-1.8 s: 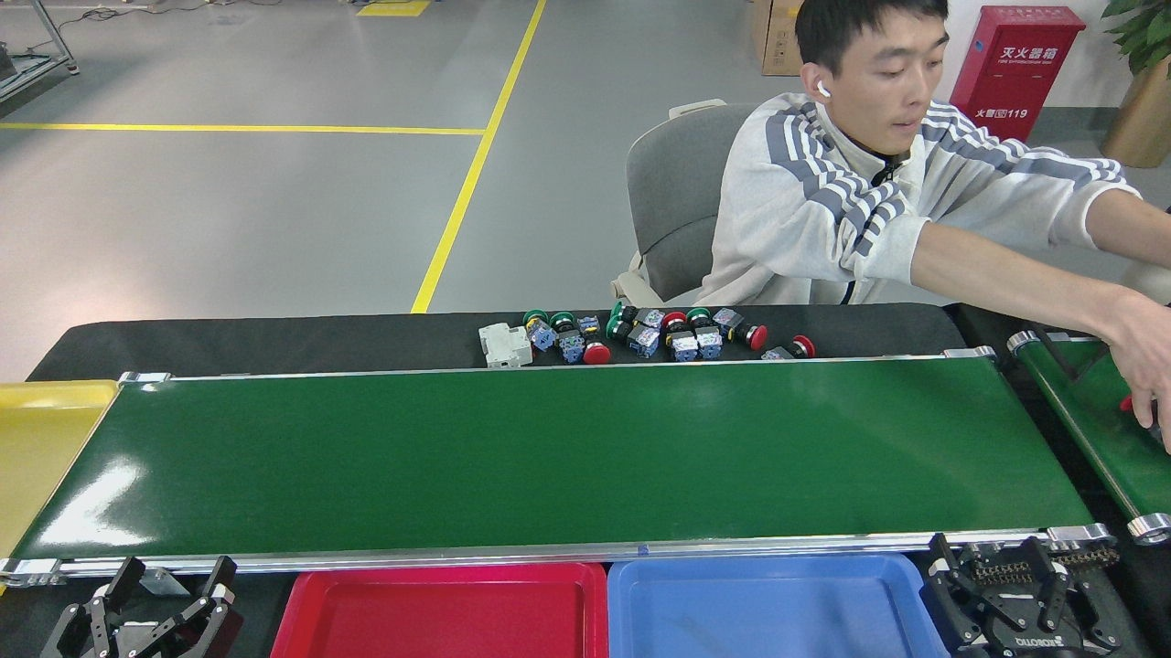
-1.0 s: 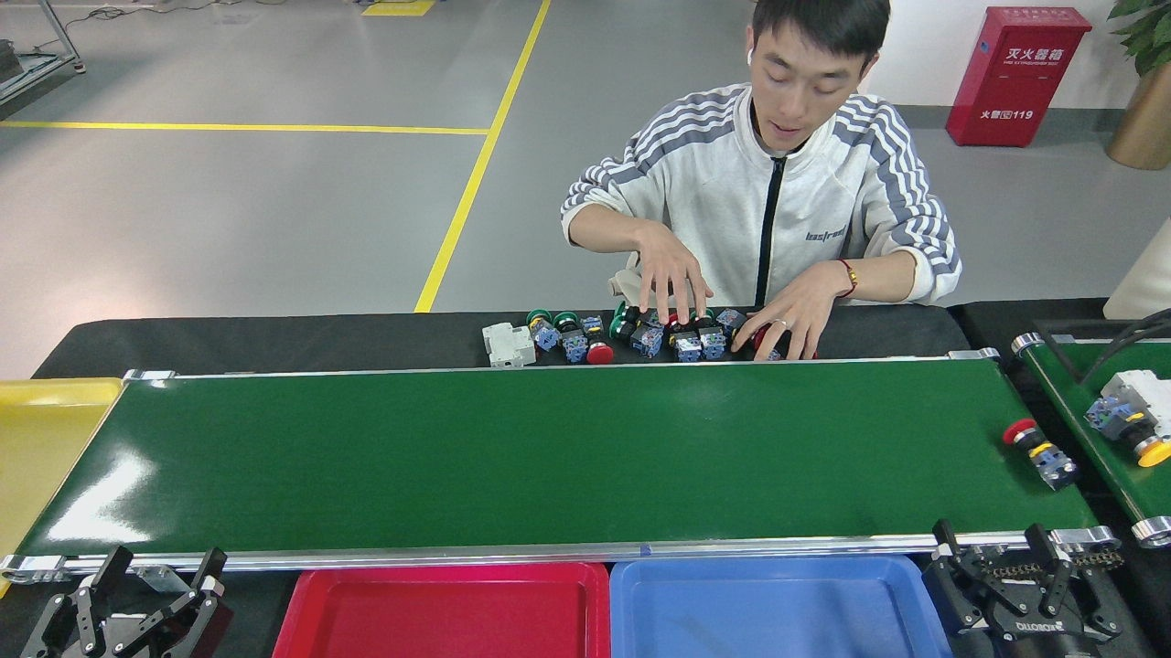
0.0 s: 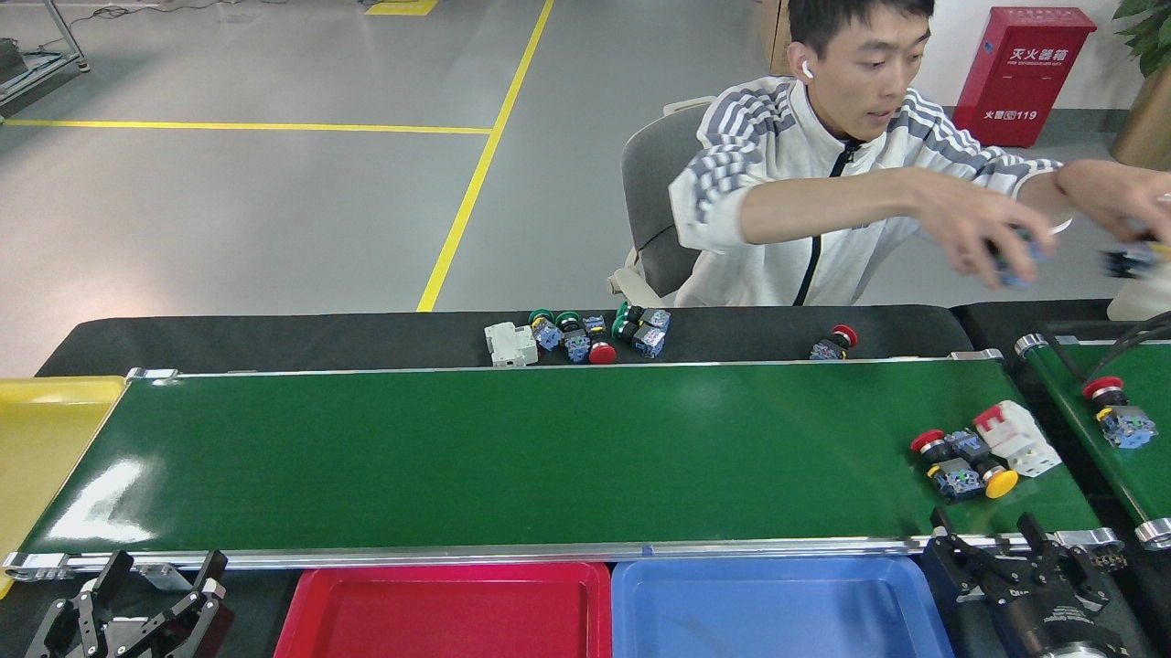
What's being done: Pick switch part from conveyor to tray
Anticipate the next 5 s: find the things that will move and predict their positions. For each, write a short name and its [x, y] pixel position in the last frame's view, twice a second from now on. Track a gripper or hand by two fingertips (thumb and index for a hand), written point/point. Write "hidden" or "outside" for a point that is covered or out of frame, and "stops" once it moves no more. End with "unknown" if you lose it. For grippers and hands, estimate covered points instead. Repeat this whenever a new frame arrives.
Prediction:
red push-button switch: [946, 464] [899, 464] [861, 459] [773, 477] hidden hidden hidden hidden hidden hidden hidden
yellow push-button switch: [983, 462] [934, 457] [894, 452] [804, 463] [575, 580] [539, 627] [554, 625] stops
white circuit breaker: [1015, 439] [969, 444] [929, 439] [889, 437] [850, 443] [809, 443] [770, 443] [735, 444] [703, 442] [713, 472] [788, 570]
red mushroom-button switch: [1118, 413] [1051, 421] [1004, 425] [957, 430] [921, 432] [880, 432] [841, 432] [806, 434] [768, 434] [727, 430] [685, 431]
red push-button switch: [997, 258] hidden hidden [1099, 445] [1015, 473] [968, 478] [928, 478] [891, 479] [852, 480] [811, 479] [767, 479]
green push-button switch: [1025, 247] hidden hidden [1153, 418] [1074, 442] [1002, 456] [960, 458] [924, 460] [885, 461] [844, 462] [802, 462]
red mushroom-button switch: [1134, 260] hidden hidden [1163, 399] [1134, 409] [1084, 421] [1043, 432] [1011, 438] [974, 440] [934, 441] [893, 439]
red mushroom-button switch: [598, 340] [598, 340] [598, 340] [598, 340] [611, 339] [811, 307] [1071, 372] [1122, 439] [1061, 451] [1009, 461] [966, 460]
green push-button switch: [639, 333] [639, 333] [640, 333] [639, 333] [643, 335] [833, 289] hidden hidden [1111, 445] [1047, 459] [1005, 458]
red push-button switch: [832, 344] [832, 344] [804, 340] [773, 336] [763, 333] [982, 290] hidden hidden hidden [1156, 419] [1078, 452]
green push-button switch: [646, 318] [646, 318] [647, 318] [648, 320] [660, 327] [841, 270] hidden hidden [1152, 403] [1117, 408] [1066, 411]
white circuit breaker: [512, 344] [512, 344] [512, 344] [512, 344] [516, 344] [515, 344] [512, 344] [512, 344] [517, 344] [531, 339] [875, 342]
green push-button switch: [547, 329] [547, 329] [547, 329] [547, 329] [550, 329] [549, 329] [547, 329] [547, 329] [550, 333] [590, 323] hidden
green push-button switch: [574, 336] [574, 336] [574, 336] [574, 336] [578, 336] [577, 336] [574, 336] [574, 336] [574, 338] [610, 329] hidden
hand on the left: [1003, 283]/[1047, 252] [1158, 383]/[1162, 374] [884, 340]/[873, 346] [655, 304]/[634, 327] [668, 313]/[649, 347] [827, 311]/[852, 297] [1045, 367]/[1081, 366] [923, 316]/[947, 321] [647, 259]/[648, 258] [551, 321]/[520, 354] [869, 342]/[885, 358]
hand on the right: [1125, 236]/[1164, 245] outside outside [750, 341]/[788, 349] [741, 336]/[774, 347] [969, 296]/[1003, 309] outside outside [709, 265]/[705, 283] [572, 320]/[592, 344] outside
robot's right gripper: [1029, 519]/[948, 512] [969, 483]/[893, 486] [903, 460]/[852, 464] [809, 446]/[800, 449] [535, 574]/outside [739, 505]/[678, 537] [866, 543]/[787, 536] [800, 469]/[726, 473] [732, 436]/[697, 439] [692, 440]/[691, 441] [831, 559]/[812, 585]

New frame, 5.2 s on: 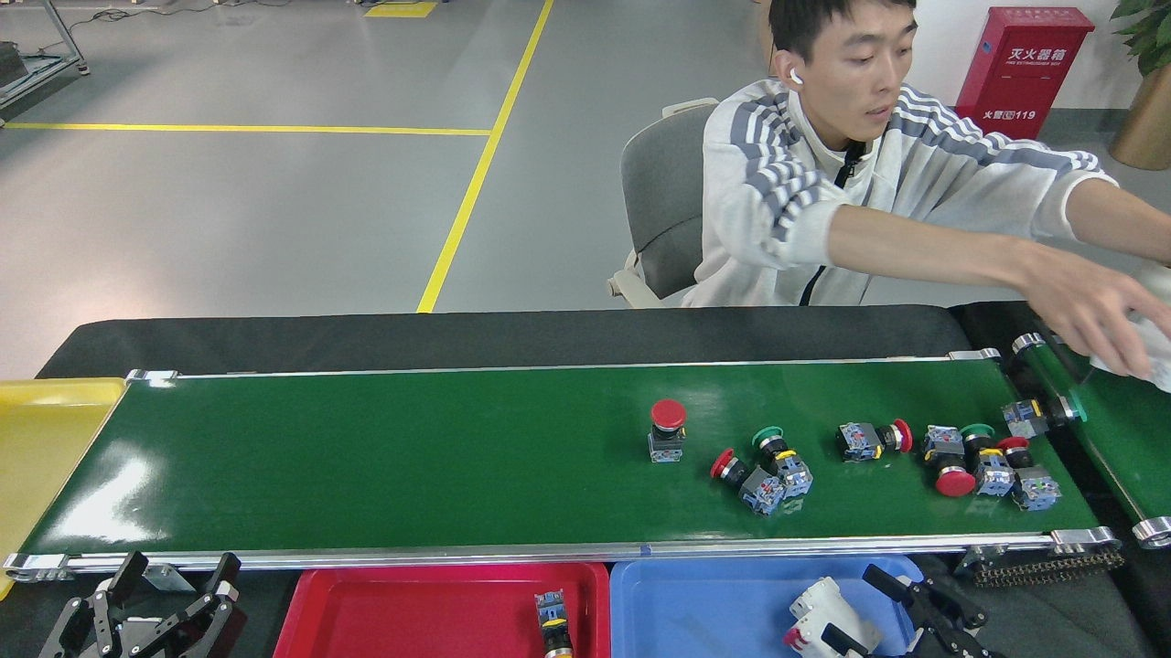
white circuit breaker: [827, 620] [835, 631] [850, 631] [850, 628] [845, 624] [839, 622] [842, 623] stops
red mushroom-button switch: [666, 431] [634, 431] [592, 433] [555, 432] [512, 433] [471, 434] [436, 444] [334, 507] [383, 617] [475, 635] [489, 641]
red push-button switch: [747, 481] [713, 481] [670, 482] [638, 464] [615, 440] [564, 492] [472, 654] hidden hidden hidden hidden
green push-button switch: [783, 462] [749, 462] [707, 464] [678, 458] [654, 448] [611, 500] [532, 638] hidden hidden hidden hidden
red mushroom-button switch: [875, 439] [842, 439] [802, 442] [765, 439] [725, 435] [687, 434] [654, 437] [618, 439] [584, 440] [548, 441] [512, 442]
red mushroom-button switch: [948, 461] [916, 461] [873, 464] [835, 461] [791, 459] [748, 459] [712, 461] [676, 463] [640, 466] [603, 467] [567, 468]
green push-button switch: [986, 459] [954, 459] [912, 462] [873, 461] [829, 459] [787, 458] [751, 459] [714, 462] [679, 464] [642, 458] [608, 439]
red push-button switch: [1026, 473] [994, 473] [952, 476] [914, 476] [868, 474] [824, 472] [788, 474] [751, 477] [715, 479] [677, 480] [628, 496]
green push-button switch: [1039, 415] [1018, 422] [981, 427] [944, 426] [902, 425] [861, 423] [826, 424] [793, 428] [759, 430] [724, 430] [689, 431]
white circuit breaker: [1138, 347] [1151, 435] [1088, 452] [1050, 466] [1004, 467] [960, 465] [925, 468] [890, 470] [856, 473] [819, 476] [782, 477]
green push-button switch: hidden hidden [1145, 422] [1109, 424] [1055, 432] [1006, 435] [971, 439] [938, 442] [904, 446] [869, 447] [833, 449]
green push-button switch: hidden hidden [1164, 398] [1132, 400] [1087, 413] [1049, 426] [1015, 437] [982, 441] [949, 444] [913, 445] [877, 447]
hand on the left: [1109, 362]/[1158, 366] [1131, 382]/[1161, 384] [866, 248]/[897, 249] [847, 205]/[882, 206] [792, 176]/[829, 181] [750, 160]/[785, 168] [768, 183]/[798, 185] [767, 186]/[798, 186] [770, 183]/[799, 182] [740, 90]/[762, 81] [722, 50]/[745, 39]
hand on the right: outside outside [1154, 249]/[1169, 234] [927, 192]/[966, 173] [811, 156]/[836, 146] [764, 142]/[780, 146] [771, 164]/[800, 173] [774, 159]/[800, 168] [782, 147]/[814, 155] [789, 192]/[815, 174] [794, 198]/[820, 181]
robot's left gripper: [148, 559]/[235, 562] [148, 565]/[234, 566] [155, 562]/[240, 567] [354, 472]/[421, 510] [451, 430]/[512, 461] [474, 420]/[514, 438] [477, 408]/[481, 410] [380, 470]/[385, 472] [398, 560]/[460, 613] [292, 524]/[367, 545] [337, 510]/[410, 535]
robot's right gripper: [870, 575]/[828, 633] [839, 521]/[766, 536] [777, 504]/[701, 518] [712, 463]/[641, 482] [637, 427]/[633, 428] [601, 441]/[599, 441] [550, 576]/[491, 651] [733, 536]/[658, 564] [830, 535]/[747, 537] [735, 495]/[660, 508] [653, 459]/[652, 460]

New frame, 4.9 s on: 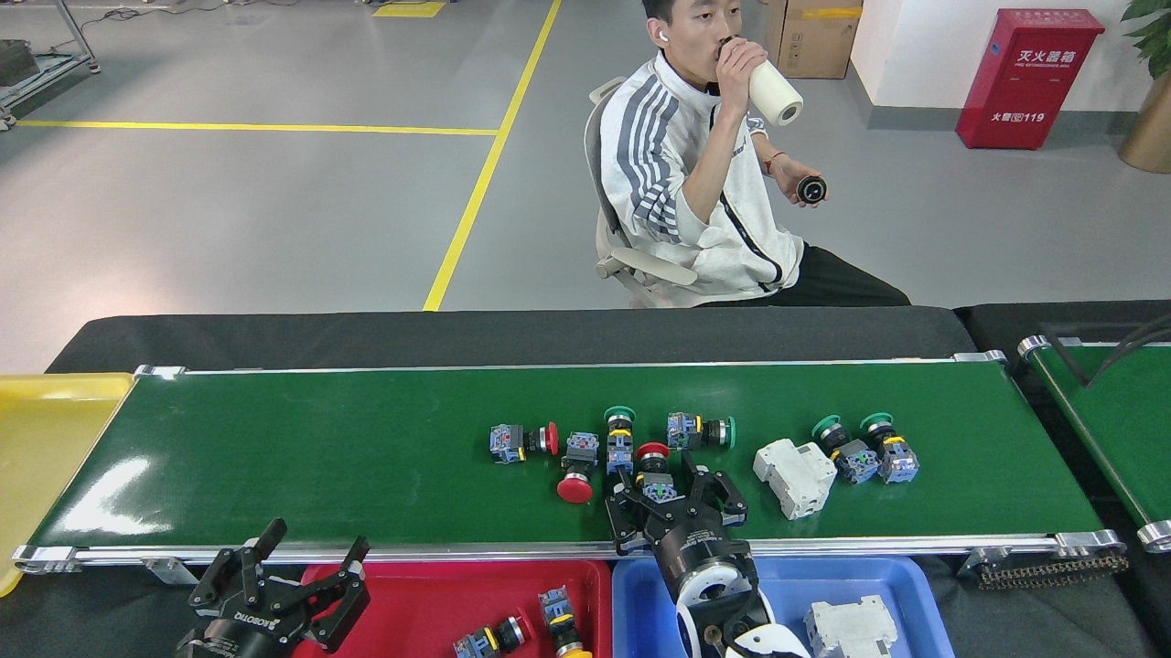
white circuit breaker: [851, 629] [846, 626] [841, 624] [834, 620] [837, 621] [841, 624] [848, 627] [851, 628] [842, 624] [833, 621] [827, 618]
red mushroom-button switch: [490, 642] [487, 639] [478, 635] [469, 636] [469, 636] [474, 633] [478, 634] [480, 632] [477, 632] [471, 633] [467, 634]
red mushroom-button switch: [523, 442] [482, 441] [448, 438] [396, 430] [313, 523] [385, 610] [410, 619] [412, 618] [407, 618] [398, 617] [383, 612]
red mushroom-button switch: [578, 468] [536, 468] [496, 469] [459, 466] [426, 464] [390, 464] [361, 462] [329, 460] [297, 459] [271, 458] [249, 454]
green push-button switch: [618, 440] [580, 435] [540, 435] [493, 438] [457, 439] [423, 440] [396, 438] [363, 437] [330, 439] [304, 439] [286, 431]
red push-button switch: [653, 477] [562, 546] [525, 611] [521, 625] [524, 625] [526, 625] [533, 623] [535, 623] [529, 623] [522, 624] [516, 625]
green push-button switch: [701, 431] [658, 431] [618, 431] [570, 433] [535, 435] [502, 436] [472, 435] [438, 436] [395, 438] [355, 440] [332, 439]
white circuit breaker: [794, 477] [750, 476] [708, 475] [659, 475] [622, 478] [586, 480] [553, 480] [507, 476] [462, 478] [417, 482] [370, 486]
green push-button switch: [845, 450] [801, 448] [760, 448] [713, 446] [677, 449] [641, 450] [599, 427] [546, 423] [503, 426] [459, 429] [414, 433]
green push-button switch: [889, 448] [845, 447] [804, 445] [755, 443] [719, 445] [685, 447] [650, 448] [578, 465] [488, 565] [407, 631] [383, 641]
hand on the left: [725, 51]/[747, 40] [715, 45]/[741, 35] [706, 42]/[735, 33] [690, 39]/[718, 30] [693, 37]/[722, 28] [702, 39]/[733, 31] [732, 80]/[759, 73] [779, 185]/[811, 205] [764, 179]/[797, 190] [747, 180]/[779, 183] [732, 183]/[760, 184]
hand on the right: [796, 197]/[822, 181] [788, 200]/[814, 182] [781, 201]/[806, 183] [767, 200]/[794, 181] [770, 201]/[798, 182] [776, 201]/[804, 183] [785, 199]/[811, 186] [782, 178]/[811, 184] [780, 174]/[811, 183] [762, 161]/[796, 169] [732, 163]/[757, 172]
robot's left gripper: [289, 527]/[364, 545] [392, 455]/[458, 476] [410, 426]/[468, 443] [424, 427]/[428, 428] [301, 488]/[306, 489] [380, 600]/outside [238, 553]/[313, 569] [226, 512]/[303, 524] [258, 462]/[328, 467] [282, 456]/[330, 460] [262, 447]/[268, 447]
robot's right gripper: [661, 460]/[648, 463] [602, 469]/[601, 470] [523, 572]/[453, 639] [715, 525]/[633, 539] [826, 549]/[740, 544] [744, 469]/[670, 482] [670, 430]/[606, 448] [589, 445]/[588, 445] [497, 545]/[434, 615] [518, 524]/[453, 589] [858, 528]/[782, 535]

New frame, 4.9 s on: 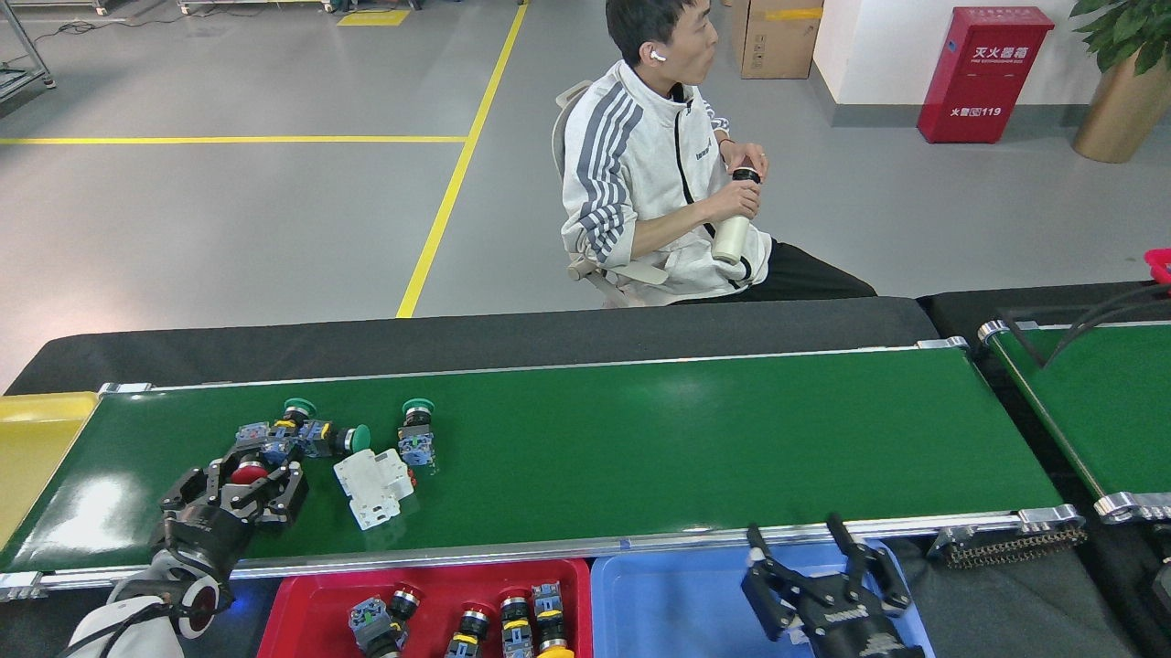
red mushroom-button switch: [251, 453] [236, 458] [371, 554] [435, 607] [445, 618] stops
green push-button switch: [287, 431] [277, 431] [418, 546] [492, 598] [507, 605] stops
green push-button switch: [335, 439] [306, 441] [261, 443] [222, 445] [187, 446] [153, 448] [112, 451] [73, 454] [24, 464] hidden hidden
white circuit breaker: [373, 486] [343, 488] [299, 492] [258, 493] [219, 495] [186, 492] [170, 477] [271, 486] [552, 603] [664, 654] [726, 654]
green push-button switch: [417, 433] [387, 433] [346, 437] [308, 439] [271, 440] [239, 442] [212, 439] [196, 431] [155, 434] [120, 437] [91, 437]
hand on the left: [732, 183]/[759, 185] [735, 183]/[763, 183] [725, 179]/[755, 179] [730, 177]/[759, 180] [722, 166]/[752, 173] [705, 155]/[736, 165] [759, 207]/[789, 232] [750, 247]/[770, 273] [754, 257]/[771, 283] [752, 265]/[768, 289] [754, 285]/[768, 300]
hand on the right: [734, 164]/[759, 174] [716, 152]/[738, 156] [722, 154]/[746, 166] [732, 159]/[757, 172] [730, 150]/[755, 162] [728, 141]/[741, 155] [790, 159]/[805, 174] [1049, 148]/[1100, 136] [1072, 211]/[1120, 211] [920, 261]/[944, 271] outside
robot's left gripper: [273, 450]/[279, 451] [271, 454]/[277, 456] [394, 565]/[437, 622] [332, 544]/[391, 596] [172, 550]/[253, 552] [134, 504]/[213, 497] [181, 483]/[190, 482] [301, 490]/[310, 494] [571, 624]/[583, 652] [594, 627]/outside [302, 489]/[371, 531]
robot's right gripper: [829, 519]/[754, 529] [993, 528]/[907, 522] [1010, 523]/[922, 518] [1004, 529]/[917, 527] [999, 528]/[912, 527] [998, 541]/[911, 541] [993, 540]/[906, 541] [994, 536]/[907, 538] stops

